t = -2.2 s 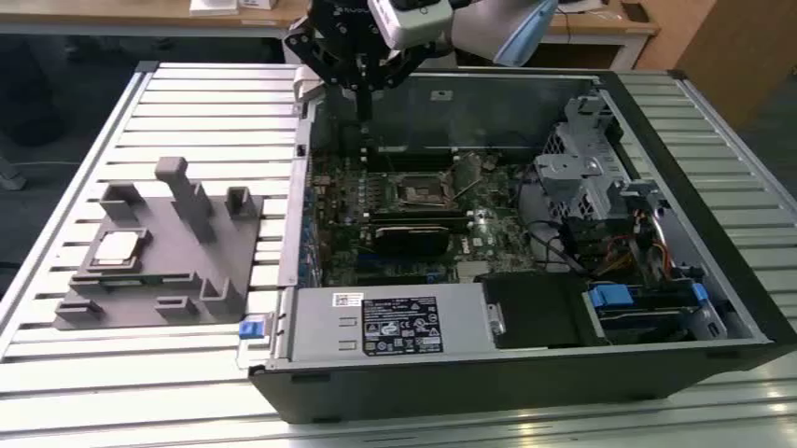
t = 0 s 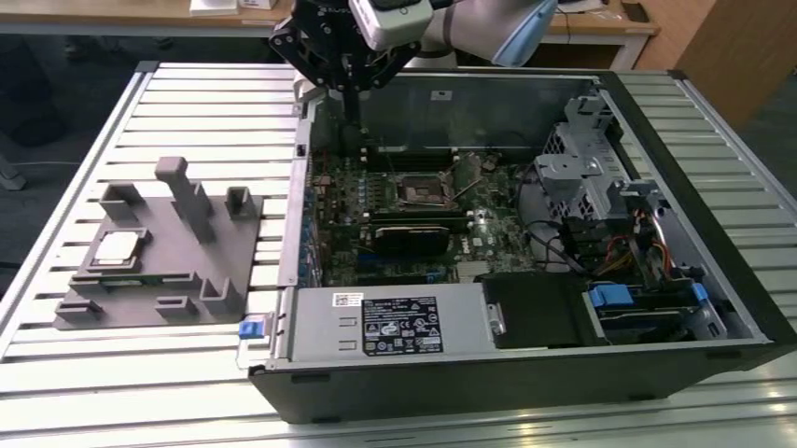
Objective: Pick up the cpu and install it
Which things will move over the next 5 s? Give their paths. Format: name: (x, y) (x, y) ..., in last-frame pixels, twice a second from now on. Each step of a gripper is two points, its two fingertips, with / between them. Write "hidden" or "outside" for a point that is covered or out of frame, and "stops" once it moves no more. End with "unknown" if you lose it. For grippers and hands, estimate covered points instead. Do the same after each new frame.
gripper: (354, 128)/(353, 128) (352, 128)/(350, 128) (349, 128)/(348, 128) (347, 129)/(345, 129) (344, 129)/(342, 129) (341, 129)/(339, 129) (338, 129)/(336, 129) (335, 130)/(333, 130) (332, 130)/(330, 130) (329, 130)/(327, 130) (326, 131)/(324, 131)

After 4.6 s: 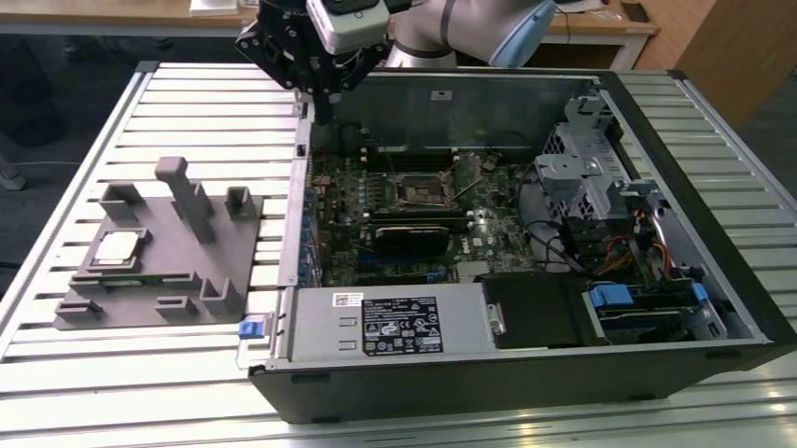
gripper: (328, 130)/(326, 130) (325, 131)/(323, 131) (322, 131)/(320, 131) (319, 131)/(317, 131) (315, 132)/(314, 132) (309, 132)/(307, 132) (303, 133)/(301, 133) (299, 133)/(297, 133) (296, 133)/(294, 133) stops

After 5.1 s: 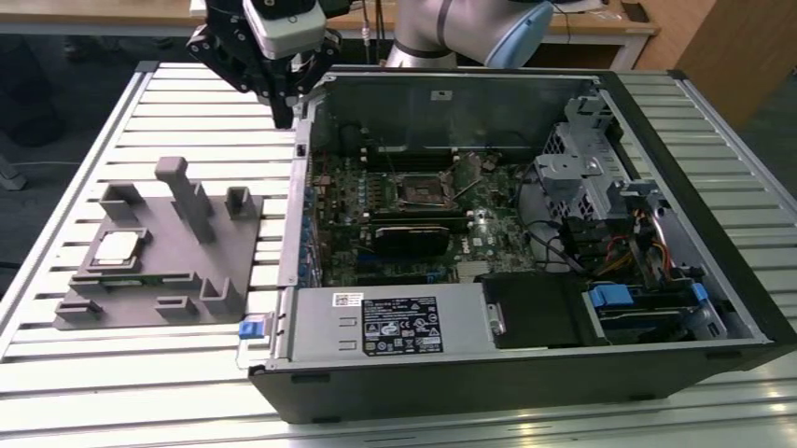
gripper: (290, 134)/(288, 134) (286, 134)/(285, 134) (283, 134)/(281, 134) (280, 135)/(278, 135) (277, 135)/(275, 135) (273, 135)/(272, 135) (270, 135)/(268, 135) (267, 135)/(265, 135) (264, 136)/(263, 136) stops

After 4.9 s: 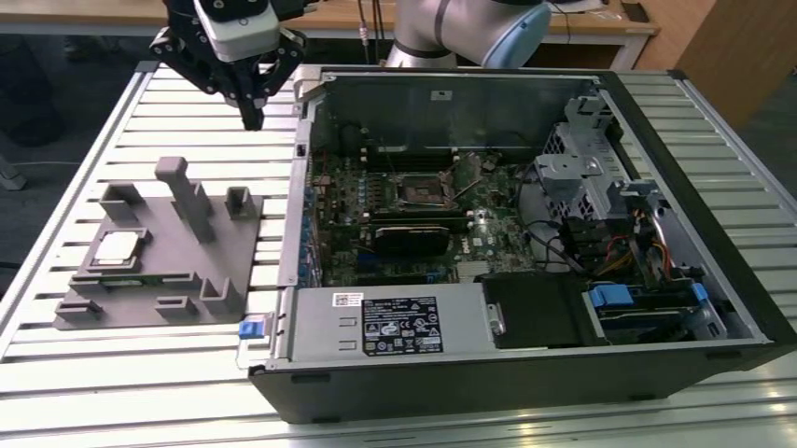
gripper: (260, 136)/(259, 136) (258, 136)/(256, 136) (255, 136)/(254, 136) (253, 137)/(251, 137) (250, 137)/(248, 137) (246, 137)/(245, 137) (243, 138)/(241, 138) (239, 138)/(237, 138) (236, 138)/(234, 138) stops

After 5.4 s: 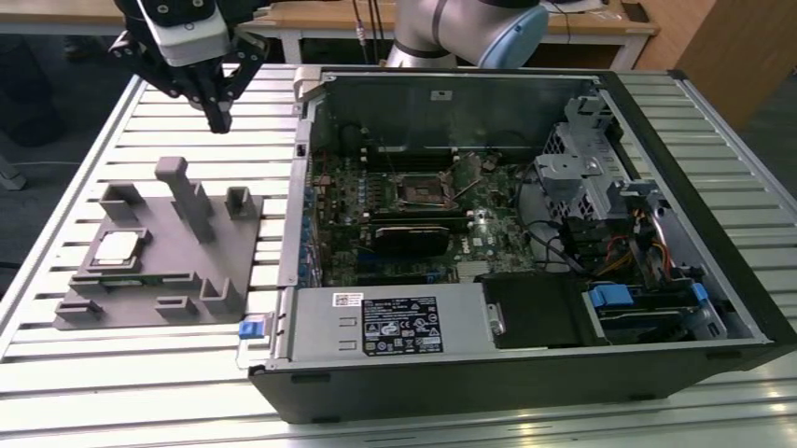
gripper: (229, 139)/(227, 139) (227, 140)/(225, 140) (225, 140)/(223, 140) (222, 140)/(221, 140) (220, 140)/(218, 140) (217, 141)/(216, 141) (215, 141)/(213, 141) (212, 141)/(210, 141) (208, 142)/(206, 142) stops

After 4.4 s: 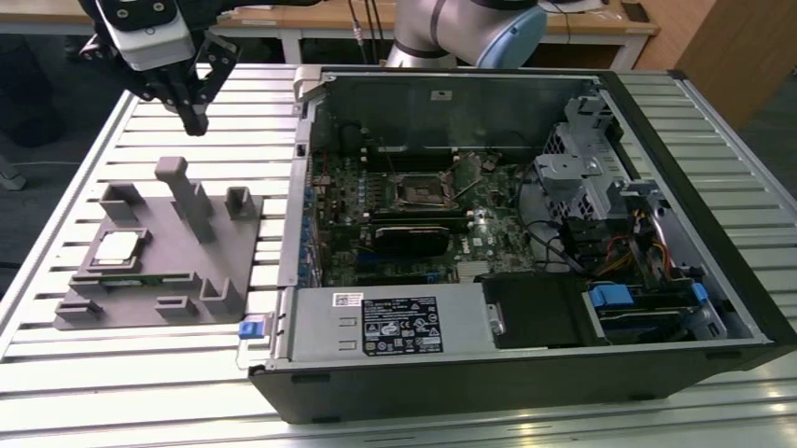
gripper: (206, 142)/(204, 142) (203, 142)/(201, 142) (198, 143)/(196, 143) (193, 143)/(192, 143) (189, 144)/(187, 144) (186, 144)/(184, 144) (183, 144)/(181, 144) (179, 145)/(178, 145) (177, 145)/(175, 145) (174, 145)/(172, 145) (170, 146)/(169, 146)

